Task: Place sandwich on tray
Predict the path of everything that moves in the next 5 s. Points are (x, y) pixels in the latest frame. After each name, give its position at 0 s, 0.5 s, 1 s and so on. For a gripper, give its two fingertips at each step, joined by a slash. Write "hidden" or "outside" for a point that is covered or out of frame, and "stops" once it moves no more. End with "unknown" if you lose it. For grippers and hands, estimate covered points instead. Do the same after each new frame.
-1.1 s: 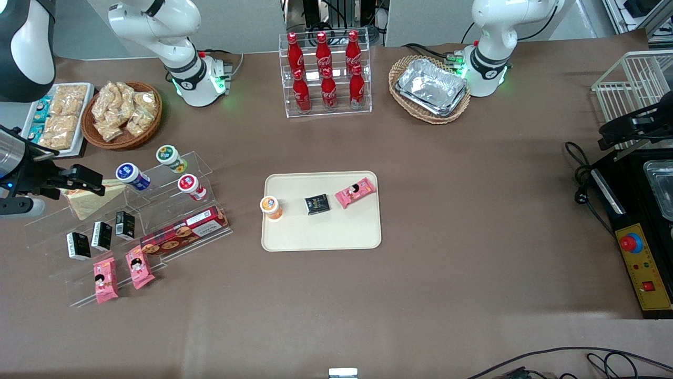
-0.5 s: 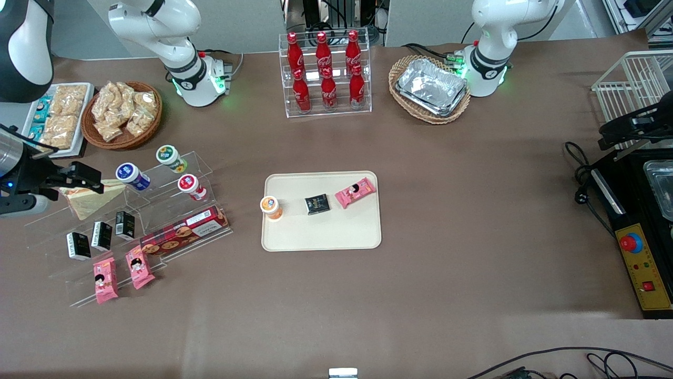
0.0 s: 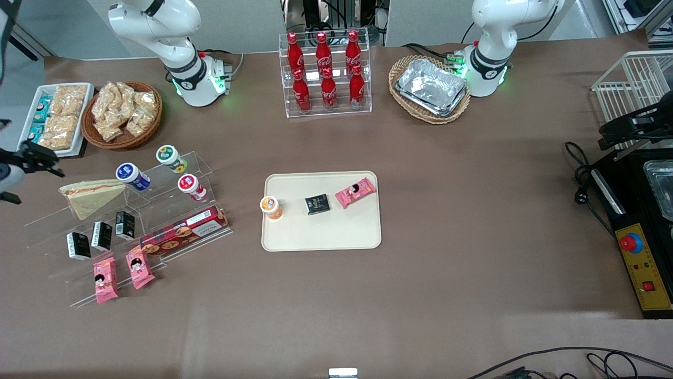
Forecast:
wrapped triangular sandwich: (93, 197) (93, 197) (93, 197) (93, 197) (93, 197) (93, 197) (92, 198) (92, 200) (104, 200) (118, 199) (166, 200)
gripper: (24, 198)/(64, 175) (23, 202)/(45, 166) (46, 212)/(45, 178) (45, 210)/(39, 178) (62, 211)/(54, 182) (73, 210)/(65, 183) (78, 207)/(73, 189) (79, 206)/(77, 196) (44, 200)/(44, 194) (82, 201)/(83, 194) (142, 198)/(144, 191)

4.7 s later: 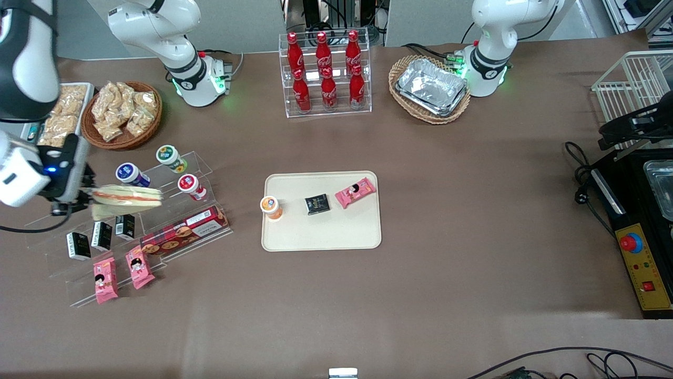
wrapped triangular sandwich: (124, 199) (195, 201) (264, 207) (314, 226) (329, 230) stops
gripper: (101, 201)/(103, 194) (171, 194)/(173, 187) (238, 207)/(240, 200) (300, 227)/(301, 221) (313, 231)/(314, 225) (321, 224)/(322, 218) (317, 232)/(320, 209) (315, 234)/(320, 205) (288, 221)/(299, 188) (251, 187)/(275, 156) (167, 155)/(208, 142)

